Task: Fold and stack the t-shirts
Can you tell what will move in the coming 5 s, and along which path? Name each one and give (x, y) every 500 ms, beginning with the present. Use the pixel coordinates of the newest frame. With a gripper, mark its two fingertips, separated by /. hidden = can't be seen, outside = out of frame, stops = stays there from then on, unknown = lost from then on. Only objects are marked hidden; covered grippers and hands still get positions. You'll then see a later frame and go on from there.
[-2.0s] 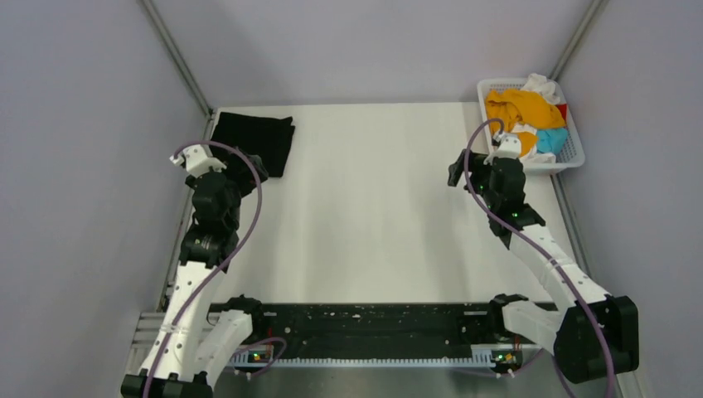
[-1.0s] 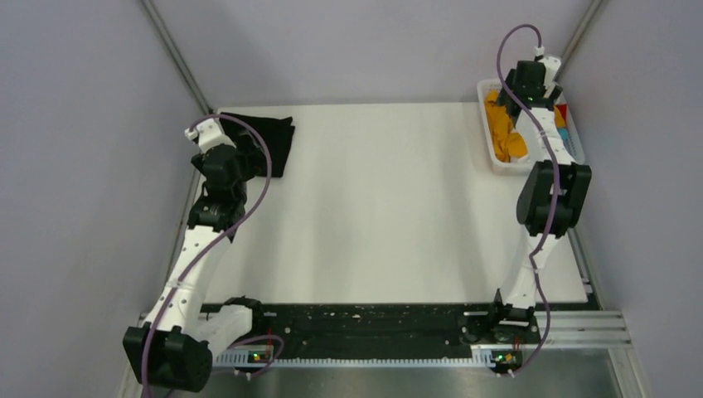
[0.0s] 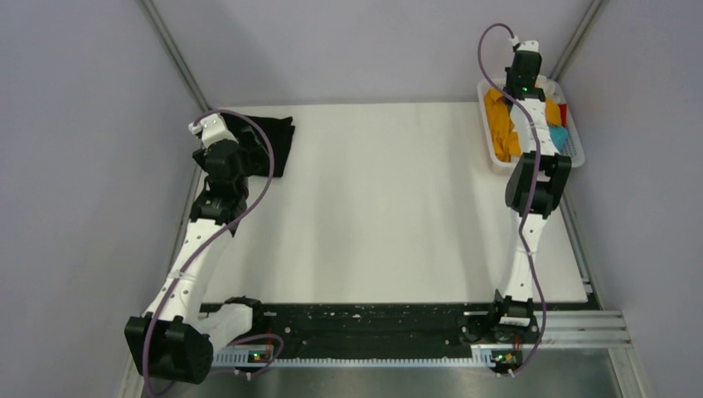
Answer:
orange t-shirt: (516, 122) (510, 107) (445, 73) (355, 104) (350, 159) (370, 178) (370, 178) (370, 178) (370, 178) (373, 175) (384, 158)
robot's left gripper: (227, 160)/(258, 145) (230, 157)/(260, 141) (235, 161)/(263, 144) (235, 166)/(262, 147) (245, 179)/(271, 161) (280, 202)/(305, 188) (313, 236)/(333, 227) (327, 235)/(327, 235) (323, 233)/(323, 233) (316, 232)/(316, 232) (290, 171)/(290, 171)
robot's right gripper: (520, 91)/(521, 91) (518, 26)/(519, 25) outside outside (445, 136)/(449, 137) (434, 155)/(465, 157) (370, 172)/(395, 162) (371, 182)/(391, 174) (380, 185)/(386, 182) (393, 183)/(394, 183) (457, 108)/(457, 108)

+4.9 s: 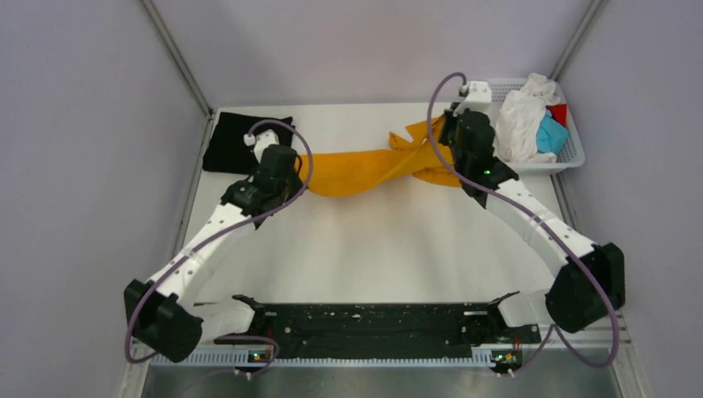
orange t-shirt: (386, 162) (372, 135) (398, 162) (378, 200) (385, 235) (386, 236) (386, 236) (387, 234) (387, 233) (387, 233) (387, 222)
robot's left gripper: (298, 183)/(298, 183) (238, 112)/(238, 112) (186, 91)/(186, 91) (270, 77)/(270, 77) (279, 166)/(304, 159) (286, 165)/(314, 156) (299, 185)/(325, 176) (293, 186)/(318, 177) (290, 187)/(315, 177) (298, 183)/(325, 175) (297, 175)/(323, 166)
robot's right gripper: (446, 117)/(446, 117) (509, 53)/(509, 53) (592, 31)/(593, 31) (496, 59)/(497, 59) (418, 148)/(441, 148) (421, 140)/(451, 143) (413, 143)/(439, 147) (423, 136)/(447, 144) (435, 125)/(460, 135) (437, 162)/(466, 169) (432, 165)/(459, 172)

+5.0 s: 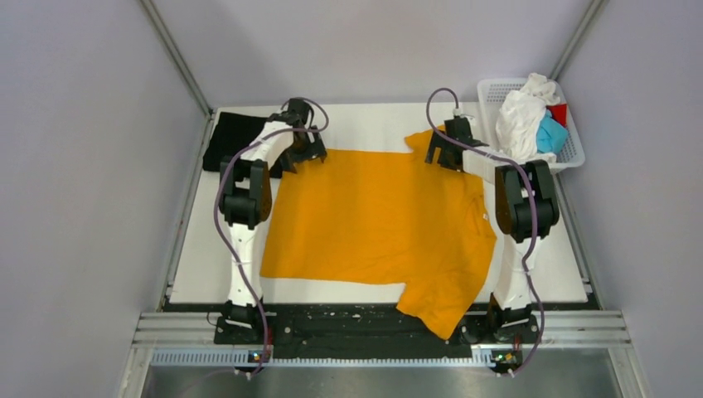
orange t-shirt: (387, 220) (387, 204) (388, 198) (388, 198) (388, 198) (388, 198) (388, 198) (388, 201) (388, 201) (388, 202) (388, 210)
robot's left gripper: (295, 172)/(321, 163) (299, 153)/(321, 140) (295, 150)/(319, 138) (265, 223)/(291, 207) (260, 253)/(276, 238) (266, 247)/(271, 241) (270, 242)/(270, 242) (272, 255)/(272, 255) (275, 254)/(275, 254) (275, 254)/(275, 254) (273, 267)/(273, 267)
robot's right gripper: (432, 160)/(459, 167) (431, 136)/(457, 143) (431, 136)/(460, 138) (445, 144)/(476, 147) (445, 148)/(476, 152) (446, 149)/(477, 153) (445, 161)/(475, 167) (429, 243)/(459, 244) (433, 292)/(451, 294) (444, 295)/(445, 295) (451, 305)/(451, 305)

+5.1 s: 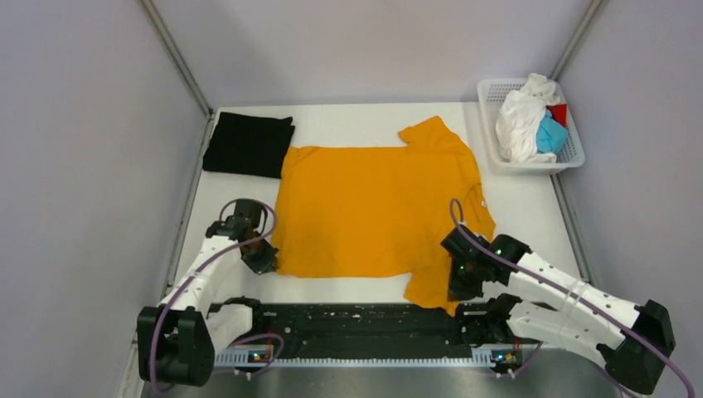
orange t-shirt: (388, 212) (387, 203) (386, 194) (386, 190) (386, 188) (386, 187) (386, 187) (386, 187) (386, 192) (387, 210) (388, 229)
robot's left gripper: (276, 268)/(276, 268) (286, 239)/(286, 239) (283, 214)/(283, 214) (282, 203)/(282, 203) (279, 201)/(279, 201) (271, 207)/(288, 188) (280, 204)/(303, 184) (288, 214)/(312, 198) (288, 220)/(312, 203) (282, 249)/(304, 229) (277, 229)/(300, 208)
robot's right gripper: (450, 297)/(450, 297) (438, 236)/(438, 236) (449, 198)/(450, 198) (453, 178)/(453, 178) (454, 172)/(454, 172) (446, 164)/(464, 167) (426, 185)/(454, 189) (424, 166)/(452, 171) (434, 200)/(462, 208) (445, 233)/(473, 247) (436, 218)/(464, 229)

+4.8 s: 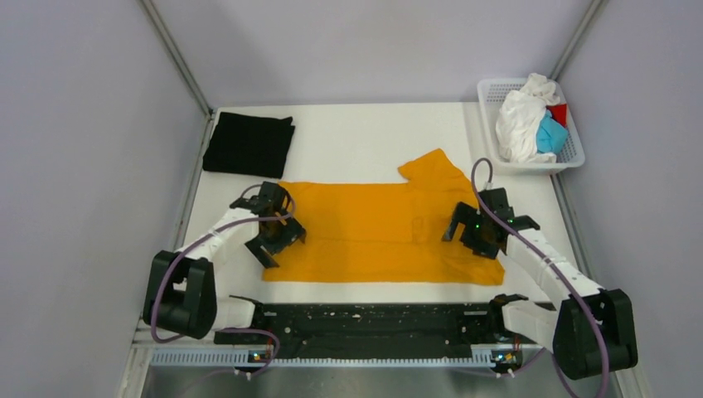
robot's left gripper: (278, 264)/(302, 242) (271, 197)/(293, 177) (274, 191)/(288, 182) (282, 187)/(283, 187) (283, 187)/(283, 187) (282, 188)/(282, 188) (281, 188)/(281, 188) (279, 187)/(279, 187) (282, 200)/(282, 200) (275, 209)/(275, 209) (255, 237)/(279, 219)
robot's right gripper: (444, 238)/(473, 250) (428, 202)/(454, 212) (430, 149)/(457, 158) (431, 150)/(459, 157) (419, 142)/(442, 143) (423, 156)/(435, 156) (431, 156)/(432, 156) (433, 159)/(433, 159) (443, 173)/(444, 173) (453, 200)/(454, 200) (442, 254)/(456, 254)

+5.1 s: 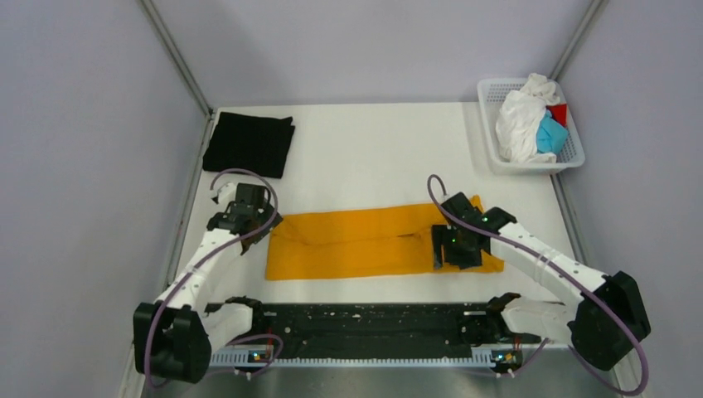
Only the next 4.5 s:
orange t-shirt: (383, 241) (383, 241) (383, 241) (383, 240) (380, 231) (367, 204) (371, 186) stops
robot's left gripper: (249, 242)/(273, 221) (284, 219)/(308, 203) (288, 235)/(314, 221) (261, 259)/(289, 242) (296, 239)/(322, 226) (327, 236)/(353, 226) (368, 240)/(394, 232) (327, 232)/(357, 224) (307, 264)/(329, 258) (318, 264)/(330, 261)
robot's right gripper: (436, 267)/(459, 266) (408, 230)/(438, 230) (396, 253)/(422, 250) (423, 224)/(451, 232) (422, 212)/(449, 224) (392, 144)/(415, 152) (354, 119)/(375, 124) (370, 125)/(398, 127) (383, 256)/(411, 252) (375, 271)/(398, 268)

